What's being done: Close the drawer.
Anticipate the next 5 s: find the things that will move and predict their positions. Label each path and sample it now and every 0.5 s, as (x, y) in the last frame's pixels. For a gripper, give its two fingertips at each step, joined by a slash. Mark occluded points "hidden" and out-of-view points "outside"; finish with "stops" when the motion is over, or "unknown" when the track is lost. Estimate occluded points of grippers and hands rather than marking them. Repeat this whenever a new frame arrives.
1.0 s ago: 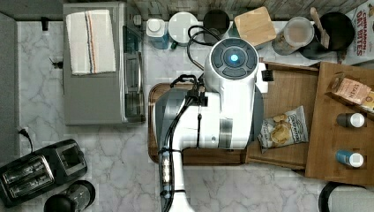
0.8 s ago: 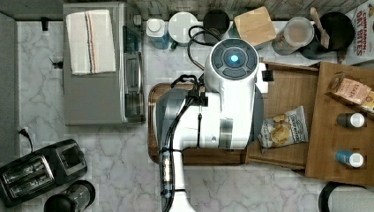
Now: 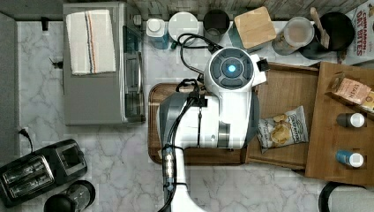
wooden drawer with black handle: (283, 115) (283, 115) (283, 115) (283, 115) (283, 115) (283, 115) (288, 115) (302, 117) (324, 120) (337, 122) (338, 122)
bag of potato chips: (282, 129) (282, 129) (282, 129) (282, 129) (282, 129) (282, 129) (287, 130) (298, 131) hidden hidden hidden
gripper: (221, 91)/(216, 89) (227, 93)/(222, 91) (224, 96)/(220, 95) (222, 99)/(218, 98) (221, 98)/(217, 98) (223, 99)/(218, 99) (236, 101)/(231, 101) (257, 105)/(252, 105) (280, 107)/(275, 107) (294, 109)/(289, 109) (294, 109)/(289, 109)

